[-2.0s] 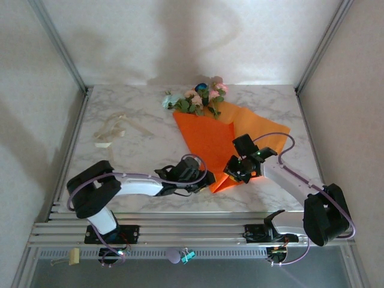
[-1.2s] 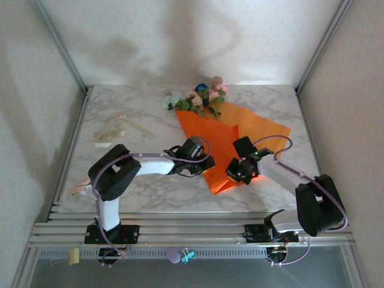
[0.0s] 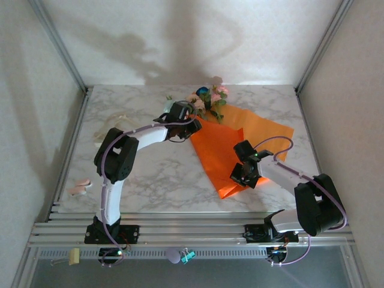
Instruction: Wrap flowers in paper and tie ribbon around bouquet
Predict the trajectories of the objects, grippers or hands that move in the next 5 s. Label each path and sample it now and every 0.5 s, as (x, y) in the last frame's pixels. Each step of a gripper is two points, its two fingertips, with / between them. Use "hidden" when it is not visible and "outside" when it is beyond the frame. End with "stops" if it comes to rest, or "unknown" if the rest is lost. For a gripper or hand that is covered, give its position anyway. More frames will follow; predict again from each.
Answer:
robot's left gripper: (195, 131)/(200, 128) (202, 149)/(207, 145) (203, 159)/(207, 155) (192, 139)/(195, 135) (176, 121)/(179, 116) (193, 151)/(198, 147) (198, 146)/(201, 141) (200, 147)/(204, 142) (198, 148)/(202, 144) (202, 158)/(208, 155) (202, 168)/(207, 165)
robot's right gripper: (238, 182)/(238, 182) (238, 182)/(238, 183) (238, 183)/(238, 183) (237, 181)/(237, 182) (237, 183)/(237, 183) (238, 173)/(243, 176) (222, 170)/(223, 171) (227, 184)/(228, 184) stops

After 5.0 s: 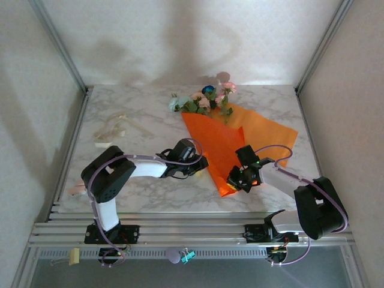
bunch of artificial flowers: (208, 108) (208, 109) (209, 109) (209, 109) (210, 109) (210, 109) (211, 108) (212, 107) (213, 107) stops
robot's left gripper: (202, 168)/(207, 165) (207, 166)/(212, 163) (210, 165)/(210, 165) (206, 158)/(208, 157) (202, 148)/(204, 147) (200, 142)/(200, 142) (196, 135)/(196, 135) (194, 128)/(194, 128) (190, 119)/(190, 119) (190, 112)/(190, 112) (184, 115)/(189, 110)

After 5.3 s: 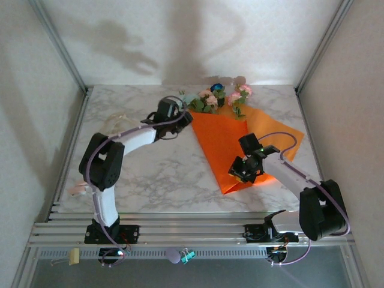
orange wrapping paper: (241, 144) (241, 144) (241, 145) (242, 147) (246, 152) (246, 152) (243, 151) (241, 151) (239, 151) (224, 153) (218, 152)
bunch of artificial flowers: (216, 107) (216, 108) (216, 108) (216, 110) (216, 114) (218, 114) (218, 113) (216, 112) (214, 111) (206, 110) (201, 109)
robot's left gripper: (187, 124)/(191, 119) (204, 149)/(207, 147) (205, 148)/(208, 146) (205, 148)/(207, 146) (206, 147)/(208, 145) (207, 145)/(209, 143) (200, 139)/(203, 137) (228, 150)/(233, 148) (244, 162)/(249, 161) (218, 159)/(222, 157) (213, 148)/(219, 144)
robot's right gripper: (232, 175)/(236, 178) (218, 176)/(220, 177) (209, 169)/(210, 170) (213, 178)/(214, 178) (225, 195)/(227, 196) (228, 201)/(231, 202) (221, 166)/(229, 169) (279, 147)/(285, 156) (272, 151)/(277, 159) (246, 142)/(253, 147) (221, 130)/(226, 135)

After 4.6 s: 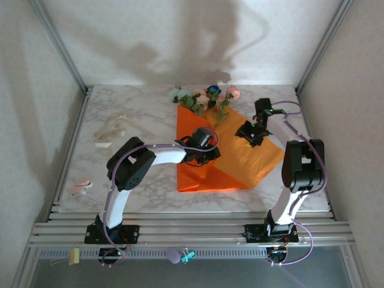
orange wrapping paper: (220, 153) (217, 151) (215, 151) (216, 150) (219, 149) (221, 148) (221, 148) (222, 148) (221, 148) (220, 148) (216, 146)
bunch of artificial flowers: (203, 109) (200, 109) (198, 107) (197, 106) stops
robot's left gripper: (214, 158)/(218, 156) (208, 142)/(214, 138) (169, 146)/(173, 141) (177, 151)/(181, 147) (198, 144)/(203, 141) (214, 159)/(219, 157) (214, 160)/(218, 159) stops
robot's right gripper: (238, 138)/(245, 143) (218, 127)/(223, 132) (213, 122)/(215, 123) (198, 119)/(201, 121) (240, 105)/(250, 114) (272, 142)/(282, 150) (276, 149)/(277, 150) (259, 106)/(259, 106) (276, 136)/(287, 145) (272, 143)/(275, 145) (261, 118)/(261, 118)

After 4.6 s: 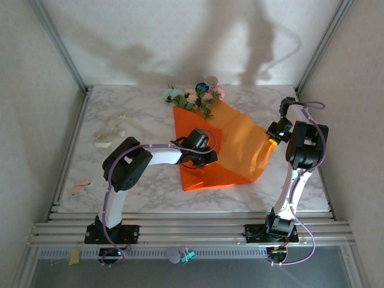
orange wrapping paper: (220, 148) (215, 146) (210, 144) (206, 142) (203, 142) (201, 141) stops
robot's left gripper: (213, 161)/(216, 160) (213, 161)/(216, 160) (209, 154)/(214, 151) (204, 172)/(207, 171) (215, 185)/(216, 184) (208, 159)/(212, 158) (194, 176)/(196, 175) (184, 168)/(190, 164) (181, 166)/(189, 161) (182, 169)/(186, 168) (185, 167)/(188, 165)
robot's right gripper: (272, 142)/(273, 143) (249, 112)/(250, 113) (223, 106)/(223, 106) (225, 109)/(225, 109) (222, 108)/(222, 108) (209, 105)/(209, 105) (186, 108)/(186, 108) (173, 120)/(173, 120) (174, 121)/(174, 121) (182, 120)/(190, 127) (206, 147)/(208, 149)

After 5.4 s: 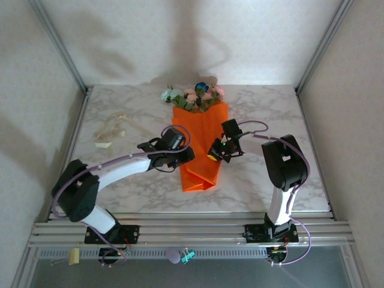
bunch of artificial flowers: (194, 106) (194, 107) (192, 106) (189, 106) (187, 105) (187, 105) (187, 105) (186, 105) (185, 105) stops
robot's left gripper: (184, 160)/(192, 156) (195, 169)/(199, 167) stops
robot's right gripper: (209, 156)/(209, 157) (208, 154)/(212, 157) (213, 169)/(214, 169) (216, 139)/(217, 140) (217, 126)/(218, 128) (219, 119)/(220, 120) (219, 117)/(224, 122) (215, 144)/(218, 147) (212, 126)/(215, 130) (213, 117)/(214, 117) (213, 109)/(213, 109)

